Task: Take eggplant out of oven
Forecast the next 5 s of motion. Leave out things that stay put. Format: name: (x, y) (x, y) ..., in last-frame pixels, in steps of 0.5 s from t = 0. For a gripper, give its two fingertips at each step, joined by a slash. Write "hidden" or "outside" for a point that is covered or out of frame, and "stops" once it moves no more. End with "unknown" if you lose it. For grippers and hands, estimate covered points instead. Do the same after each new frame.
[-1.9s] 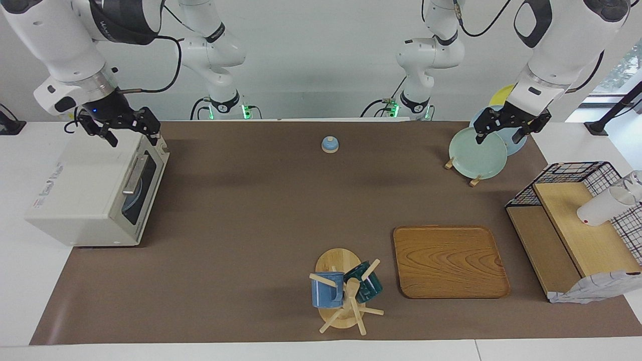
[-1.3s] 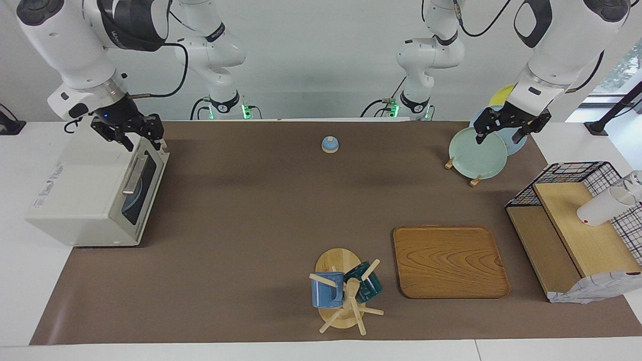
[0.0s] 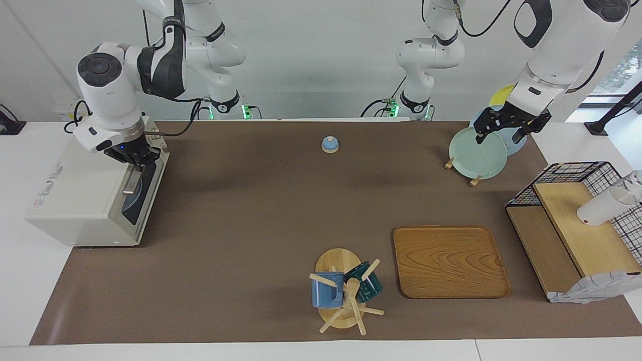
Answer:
toaster oven door: (142, 188) (142, 188) (152, 189) (169, 196) (172, 200) stops
light blue plate: (138, 194) (138, 194) (138, 194) (138, 194) (138, 194) (138, 194) (138, 194) (138, 194) (155, 195) (246, 184) (314, 178)
dark purple eggplant: hidden hidden hidden (130, 194) (130, 194) (130, 194) (130, 194) (131, 195) (149, 196) (239, 184) (308, 178)
robot's right gripper: (139, 169)/(140, 169) (133, 171)/(133, 171) (159, 178)/(159, 178) (192, 197)/(192, 197) (202, 209)/(203, 209) (209, 209)/(213, 210) (167, 191)/(183, 194) (158, 197)/(170, 199) (182, 195)/(183, 195) (277, 175)/(278, 175) (348, 181)/(349, 181)

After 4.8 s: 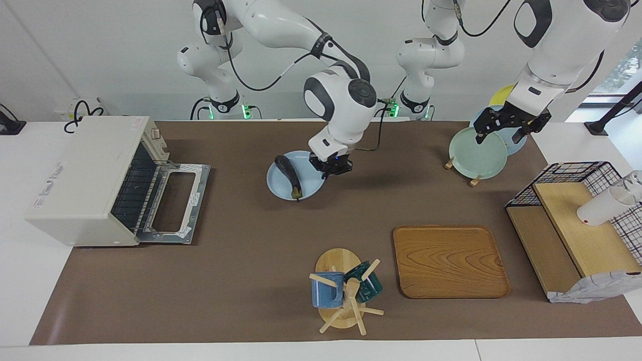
toaster oven door: (175, 203) (175, 203) (175, 203) (175, 203) (175, 203) (175, 203) (175, 203) (173, 201) (158, 193) (142, 188) (142, 188)
light blue plate: (296, 175) (330, 180) (332, 186) stops
dark purple eggplant: (290, 175) (324, 180) (326, 185) stops
robot's left gripper: (481, 141)/(515, 140) (481, 141)/(515, 140) (481, 141)/(515, 140) (481, 141)/(515, 140) (480, 140)/(513, 140) (474, 140)/(507, 139) (401, 148)/(430, 145) (323, 172)/(348, 165) (311, 181)/(334, 175) (317, 183)/(334, 179) (321, 183)/(330, 180)
robot's right gripper: (323, 178)/(324, 179) (356, 182)/(357, 182) (347, 186)/(360, 189) (268, 197)/(269, 197) (237, 203)/(237, 203) (221, 205)/(221, 205) (207, 207)/(208, 207) (201, 206)/(201, 206) (178, 189)/(179, 189) (134, 175)/(134, 175) (130, 151)/(131, 151)

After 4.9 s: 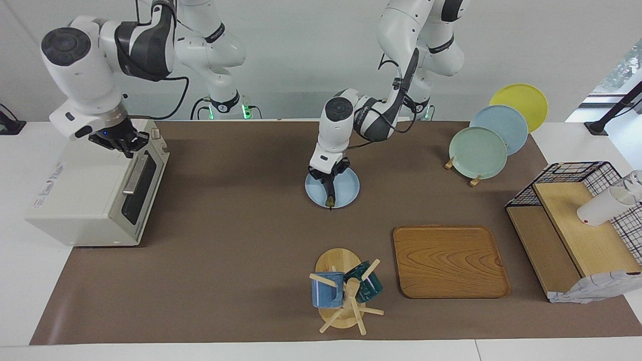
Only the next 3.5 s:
dark purple eggplant: (327, 185) (338, 190) (399, 208) (456, 237) (454, 260) (449, 263) stops
robot's left gripper: (320, 183)/(331, 180) (330, 186)/(338, 183) (399, 203)/(409, 201) (453, 231)/(462, 229) (448, 253)/(457, 252) (450, 249)/(475, 246) (476, 196)/(506, 193) (480, 145)/(513, 142)
robot's right gripper: (130, 157)/(130, 157) (133, 142)/(151, 142) (125, 139)/(162, 137) (119, 139)/(157, 138) stops

